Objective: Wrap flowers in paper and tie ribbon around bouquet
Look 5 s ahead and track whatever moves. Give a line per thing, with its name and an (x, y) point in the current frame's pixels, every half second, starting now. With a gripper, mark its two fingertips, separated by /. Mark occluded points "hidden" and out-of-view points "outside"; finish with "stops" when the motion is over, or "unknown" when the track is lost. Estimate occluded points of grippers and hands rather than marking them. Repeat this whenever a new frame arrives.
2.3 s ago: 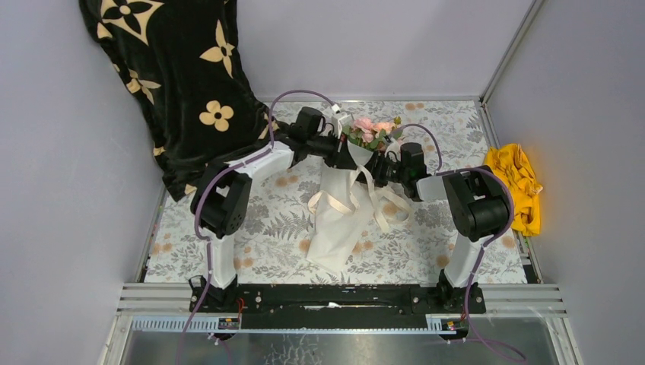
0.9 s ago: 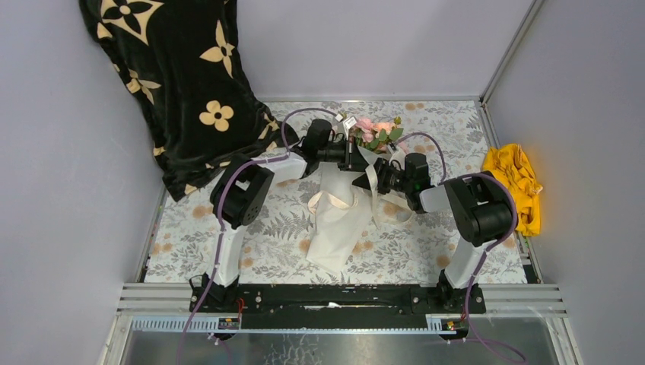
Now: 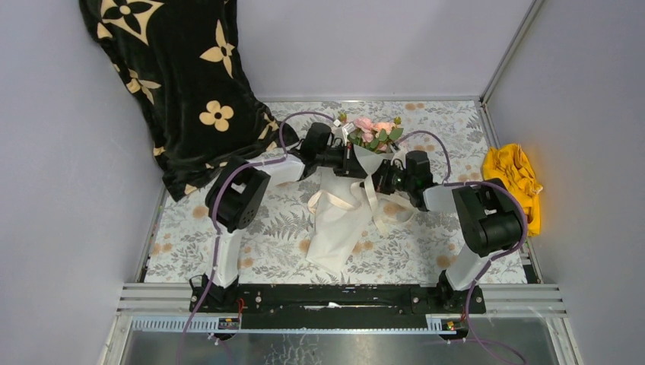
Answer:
robot's left gripper: (367, 174)/(367, 174) (347, 193)/(347, 193) (349, 207)/(349, 207) (350, 206)/(350, 206) (369, 179)/(369, 179) (358, 176)/(358, 176) (359, 175)/(359, 175) (358, 172)/(361, 174) (345, 165)/(354, 182) (347, 185)/(348, 189) (348, 183)/(348, 183)
robot's right gripper: (361, 184)/(361, 184) (356, 151)/(356, 151) (325, 156)/(334, 155) (356, 159)/(372, 156) (368, 179)/(382, 178) (366, 176)/(378, 175) (363, 181)/(372, 181) (368, 187)/(368, 187) (368, 185)/(368, 185) (368, 177)/(368, 177) (365, 161)/(365, 161)

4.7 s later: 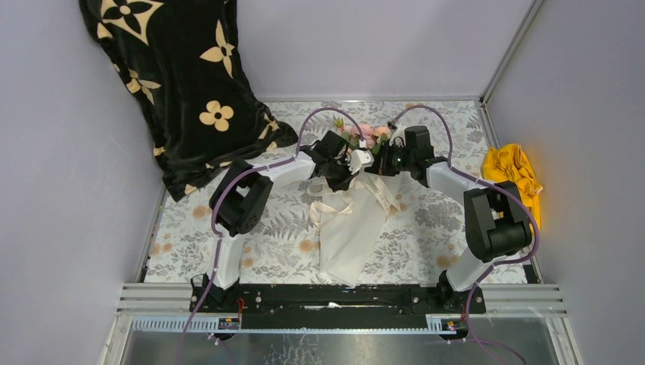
robot's left gripper: (347, 188)/(347, 188) (353, 174)/(353, 174) (358, 172)/(358, 172) (357, 176)/(357, 176) (357, 173)/(357, 173) (357, 170)/(357, 170) (359, 166)/(359, 166) (359, 167)/(359, 167) (359, 168)/(359, 168) (359, 172)/(359, 172) (359, 174)/(359, 174)
robot's right gripper: (366, 169)/(366, 169) (362, 165)/(362, 165) (356, 191)/(359, 191) (360, 191)/(375, 191) (376, 172)/(394, 171) (367, 186)/(373, 184) (360, 192)/(363, 191) (375, 182)/(383, 180) (378, 169)/(390, 167) (372, 165)/(388, 161) (371, 168)/(378, 166)

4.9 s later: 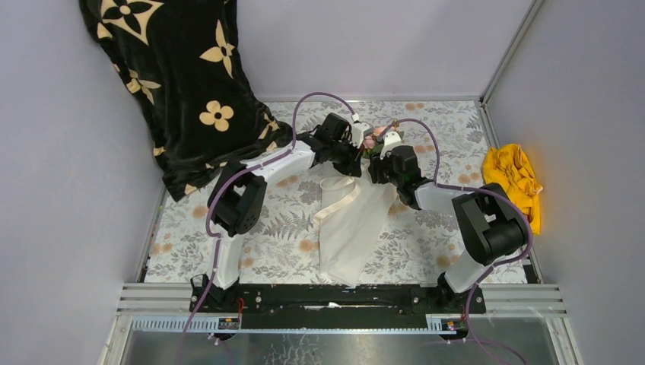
cream ribbon: (349, 195) (349, 197) (349, 198) (346, 203) (343, 208) (347, 205) (349, 203) stops
robot's left gripper: (360, 173)/(360, 173) (359, 176)/(359, 176) (361, 175)/(361, 175) (361, 192)/(361, 192) (353, 208)/(353, 208) (344, 204)/(344, 204) (350, 198)/(350, 198) (364, 180)/(364, 180) (353, 188)/(353, 188) stops
robot's right gripper: (370, 168)/(379, 165) (375, 166)/(377, 165) (376, 168)/(382, 167) (377, 170)/(385, 168) (375, 183)/(383, 181) (363, 173)/(373, 170) (360, 187)/(360, 187) (361, 211)/(361, 211) (374, 187)/(382, 186) (388, 182)/(396, 181) (386, 214)/(399, 215)

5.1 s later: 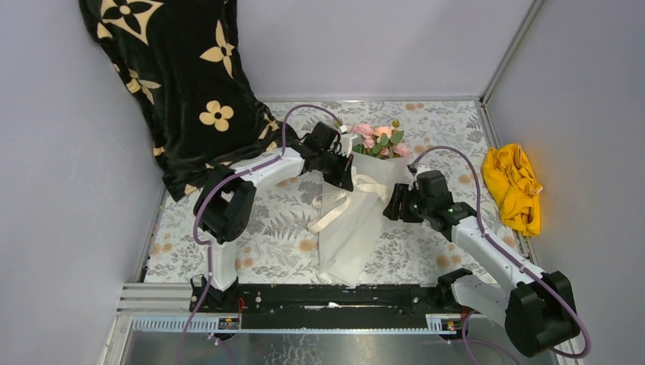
robot's left gripper: (352, 188)/(352, 188) (352, 188)/(352, 188) (352, 188)/(352, 188) (352, 187)/(352, 187) (351, 187)/(351, 187) (351, 187)/(351, 187) (351, 187)/(351, 187) (350, 188)/(350, 188) (335, 179)/(345, 190) (301, 183)/(313, 193) (303, 185)/(303, 185)
robot's right gripper: (384, 212)/(397, 213) (381, 204)/(396, 204) (391, 202)/(391, 202) (394, 203)/(394, 203) (376, 225)/(376, 225) (370, 227)/(384, 230) (370, 212)/(384, 215) (376, 209)/(376, 209) (378, 213)/(378, 213) (380, 214)/(380, 214) (387, 210)/(387, 210)

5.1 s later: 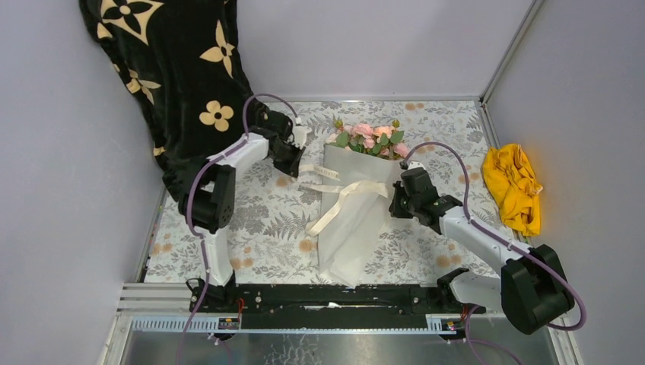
paper-wrapped flower bouquet: (358, 198) (358, 198) (358, 198) (358, 198) (358, 198) (358, 198) (358, 198) (355, 184) (352, 170) (351, 165) (354, 178)
cream ribbon: (343, 193) (349, 198) (344, 197) (347, 184) (342, 185) (343, 186) (340, 179) (353, 168) (366, 157) (375, 157) (375, 175)
robot's left gripper: (297, 175)/(297, 175) (291, 162)/(291, 162) (298, 159)/(298, 159) (323, 165)/(323, 165) (324, 171)/(324, 171) (326, 172)/(326, 172) (326, 173)/(326, 173) (329, 172)/(329, 172) (319, 166)/(319, 166) (217, 192)/(217, 192) (208, 194)/(208, 194)
robot's right gripper: (391, 208)/(391, 208) (387, 203)/(387, 203) (364, 176)/(364, 176) (351, 142)/(351, 142) (352, 133)/(352, 133) (352, 134)/(352, 134) (347, 117)/(347, 117) (340, 119)/(340, 119) (340, 105)/(340, 105) (550, 120)/(550, 120) (563, 144)/(563, 144)

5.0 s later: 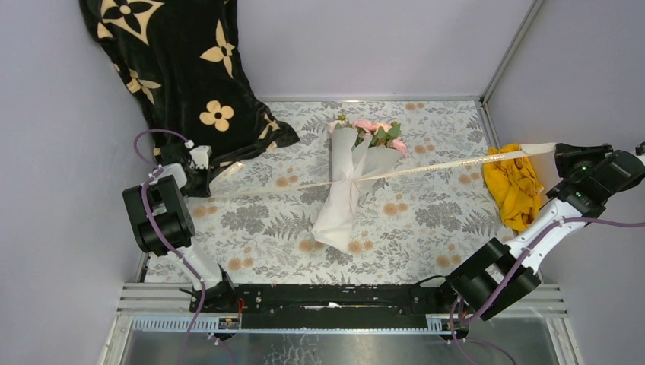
paper-wrapped flower bouquet: (354, 178) (355, 183) (361, 190) (376, 193) (369, 194) (357, 194) stops
cream ribbon: (375, 176) (383, 181) (363, 201) (367, 206) (363, 199) (357, 200) (352, 203) stops
robot's left gripper: (208, 195)/(208, 195) (216, 194)/(216, 194) (318, 209)/(318, 209) (336, 179)/(336, 179) (276, 95)/(276, 95) (273, 121)/(273, 121) (283, 124)/(283, 124) (285, 136)/(285, 136) stops
robot's right gripper: (562, 145)/(562, 145) (542, 137)/(542, 137) (432, 180)/(432, 180) (422, 170)/(422, 170) (426, 186)/(426, 186) (439, 150)/(443, 151) (406, 170)/(426, 166) (320, 200)/(334, 180) (306, 214)/(313, 201) (306, 200)/(315, 188) (305, 188)/(305, 188)

